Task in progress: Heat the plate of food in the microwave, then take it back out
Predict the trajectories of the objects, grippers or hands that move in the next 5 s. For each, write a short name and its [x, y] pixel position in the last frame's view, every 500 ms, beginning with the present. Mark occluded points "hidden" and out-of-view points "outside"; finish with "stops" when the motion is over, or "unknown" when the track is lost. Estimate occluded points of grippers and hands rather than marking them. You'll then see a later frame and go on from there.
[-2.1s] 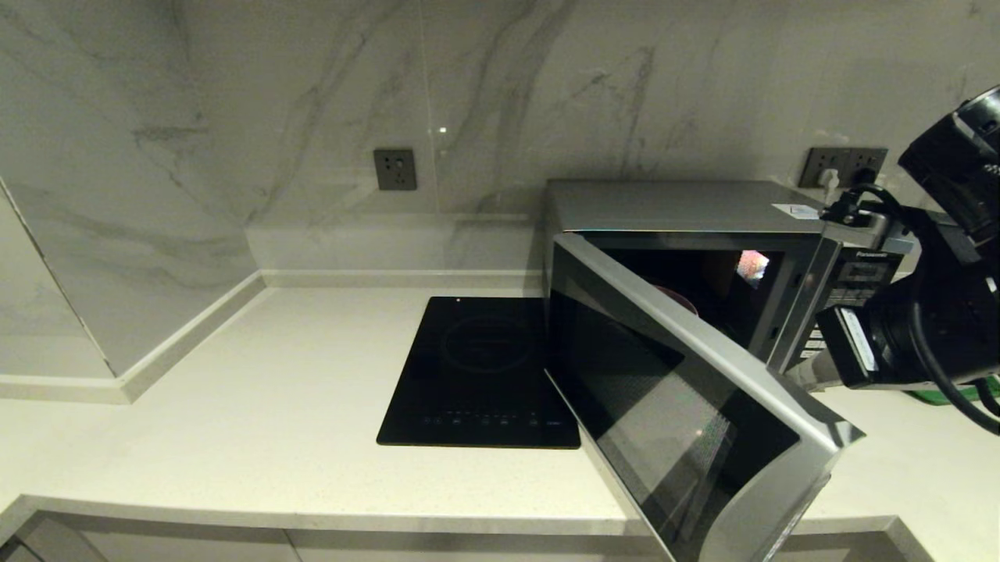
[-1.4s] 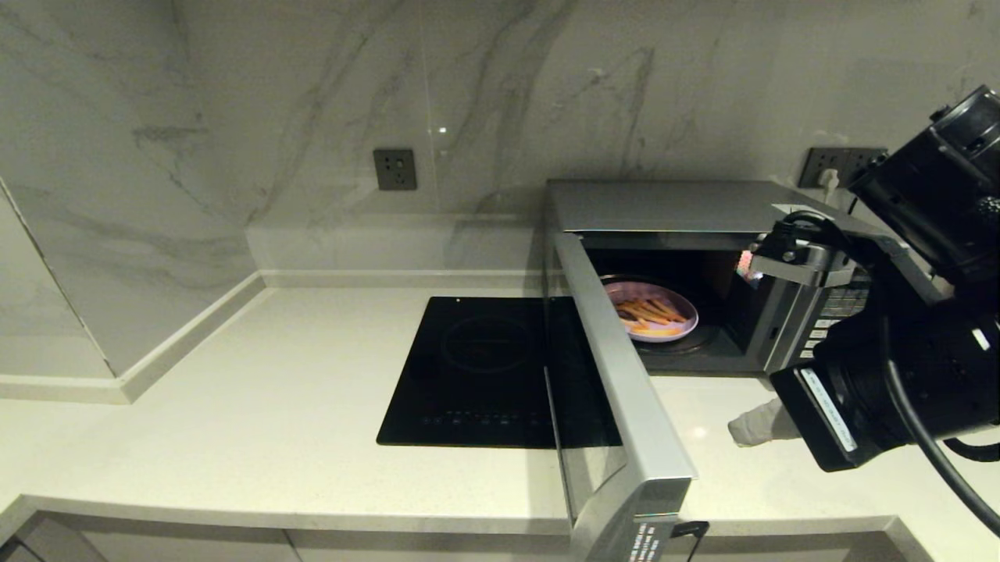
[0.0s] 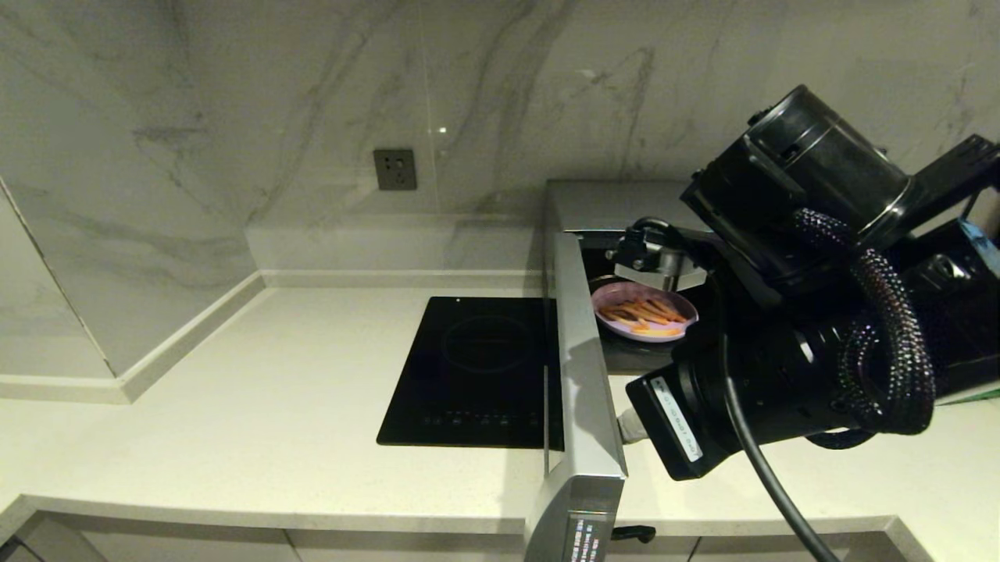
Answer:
robot's right gripper: [649, 419] [678, 384] [790, 312] [754, 303] [729, 314] [713, 334] [703, 334] [705, 341] [704, 350] [705, 350] [706, 335]

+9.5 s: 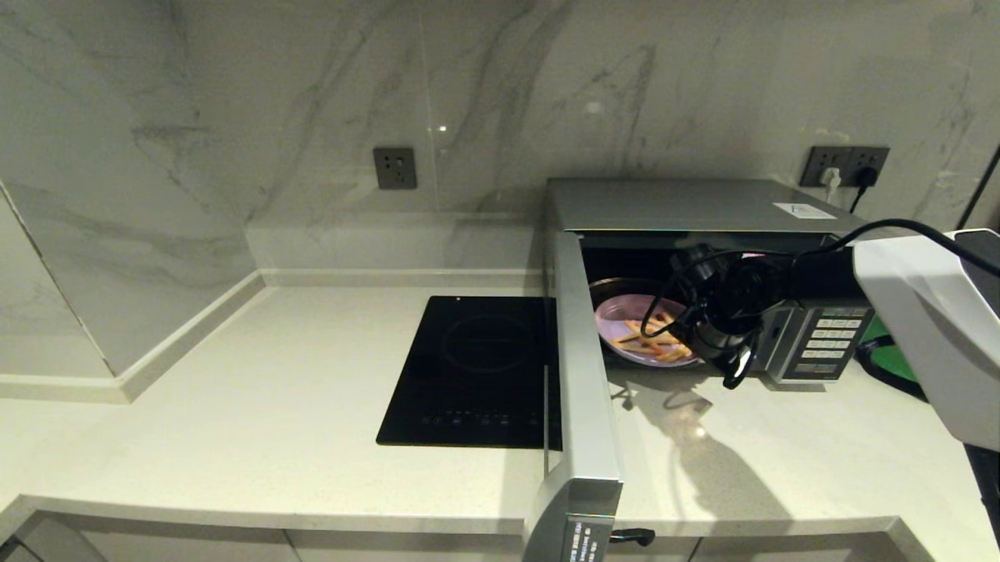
purple plate of fries: [652, 329] [655, 319] [659, 309] [672, 307] [709, 331] [815, 371] [943, 417] [996, 432] [998, 457] [998, 473] [998, 474]
robot's right gripper: [707, 354] [714, 333] [720, 324] [732, 320] [776, 347] [934, 423] outside outside stops

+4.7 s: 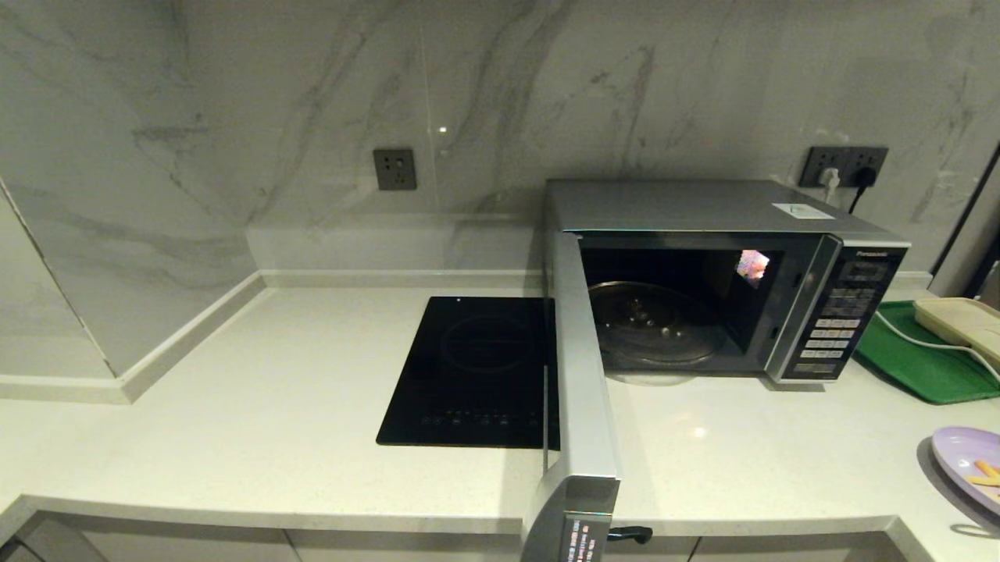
robot's right gripper: outside outside outside outside outside outside outside outside outside [839, 234] [646, 275]

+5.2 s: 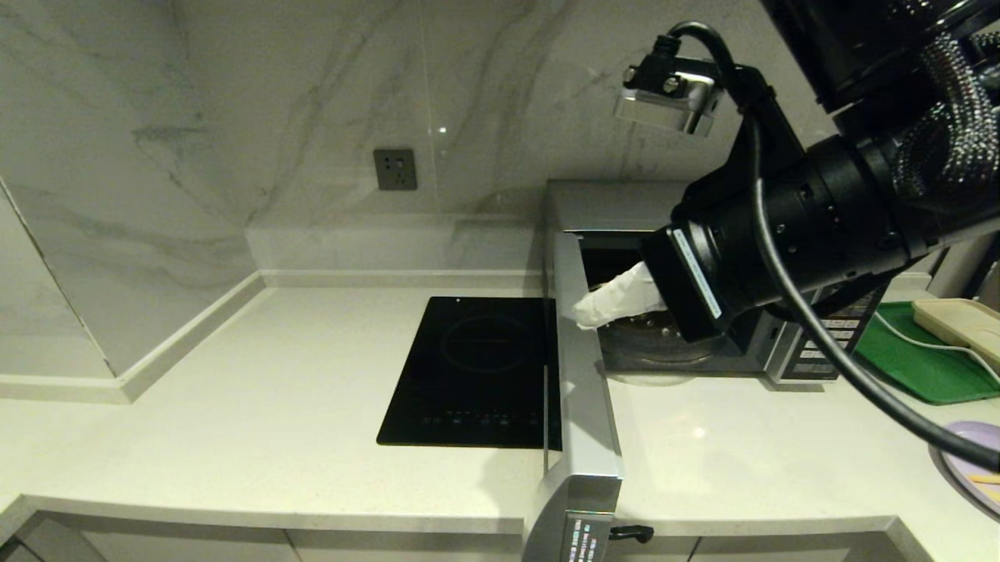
silver microwave door with dark window: [575, 418] [577, 418] [600, 418] [660, 408] [684, 383] [691, 351] [698, 320] [698, 315] stops
robot's right gripper: [613, 302] [555, 370] [578, 398] [679, 381] [794, 339] [841, 327] [874, 299] [840, 294] [821, 290] [820, 278] [821, 273]

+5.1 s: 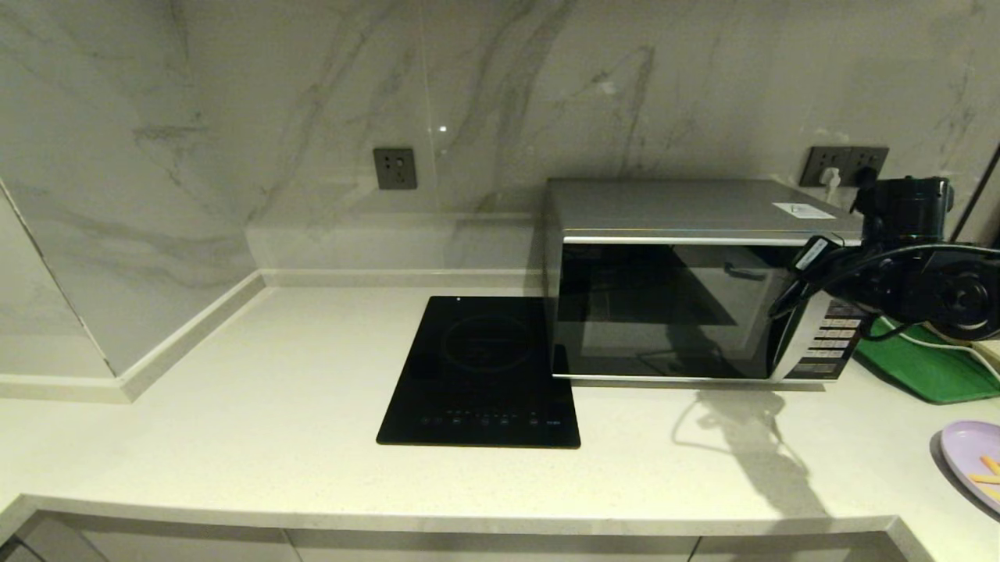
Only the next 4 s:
robot's right gripper: [826, 273] [897, 289] outside stops

